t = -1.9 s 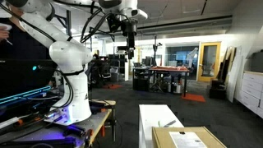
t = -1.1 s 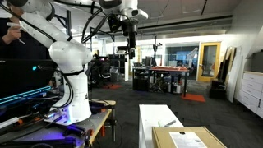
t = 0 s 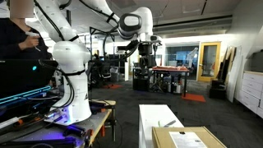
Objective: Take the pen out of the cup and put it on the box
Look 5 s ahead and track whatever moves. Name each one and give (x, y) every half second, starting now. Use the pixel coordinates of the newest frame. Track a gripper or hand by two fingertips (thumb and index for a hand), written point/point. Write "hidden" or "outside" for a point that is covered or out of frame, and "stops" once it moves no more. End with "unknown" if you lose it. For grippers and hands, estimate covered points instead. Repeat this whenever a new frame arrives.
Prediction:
human hand holding controller: (37, 37)/(39, 41) (40, 39)/(42, 43) (44, 42)/(46, 46) (48, 44)/(50, 47) (47, 44)/(49, 47) (44, 42)/(46, 46) (43, 43)/(46, 46) (46, 45)/(48, 49) (47, 48)/(49, 52) (46, 51)/(48, 54) (46, 54)/(48, 57)
gripper: (150, 75)/(144, 75) (154, 82)/(146, 80) (158, 87)/(149, 85) (162, 91)/(152, 88) (165, 95)/(156, 92) (165, 95)/(155, 92) (168, 94)/(158, 91) (173, 98)/(162, 94) (178, 103)/(167, 99) (180, 107)/(169, 103) (181, 113)/(170, 107)

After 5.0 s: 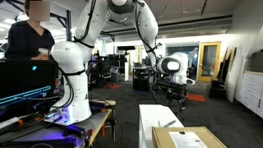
grey pen with blue cap: (168, 125) (168, 125) (168, 125) (168, 125) (168, 125) (168, 125) (169, 125) (169, 125) (170, 120) (174, 115) (177, 115)
human hand holding controller: (46, 54)/(48, 57) (46, 57)/(48, 60) (46, 58)/(48, 61) (47, 59)/(49, 61) (47, 59)/(49, 62) (47, 59)/(49, 62) (45, 57)/(48, 60) (43, 55)/(47, 58) (40, 49)/(43, 53) (37, 46)/(40, 51) (32, 49)/(36, 53)
gripper: (181, 113)/(170, 107) (180, 119)/(170, 113) (178, 123)/(168, 116) (178, 124)/(169, 117) (178, 125)/(169, 118) (177, 127)/(170, 120) (175, 125)/(173, 123) (175, 124)/(174, 123) (175, 119)/(174, 117) (180, 112)/(178, 111) (185, 112)/(183, 110)

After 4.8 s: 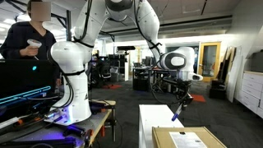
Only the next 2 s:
grey pen with blue cap: (178, 113) (176, 118) (175, 124) (175, 131) (175, 137)
human hand holding controller: (34, 47)/(38, 51) (29, 53)/(34, 57) (29, 52)/(34, 56) (30, 51)/(34, 54) (30, 49)/(35, 52)
gripper: (184, 110)/(182, 109) (183, 116)/(182, 114) (179, 123)/(177, 122) (178, 129)/(173, 124) (183, 128)/(175, 119)

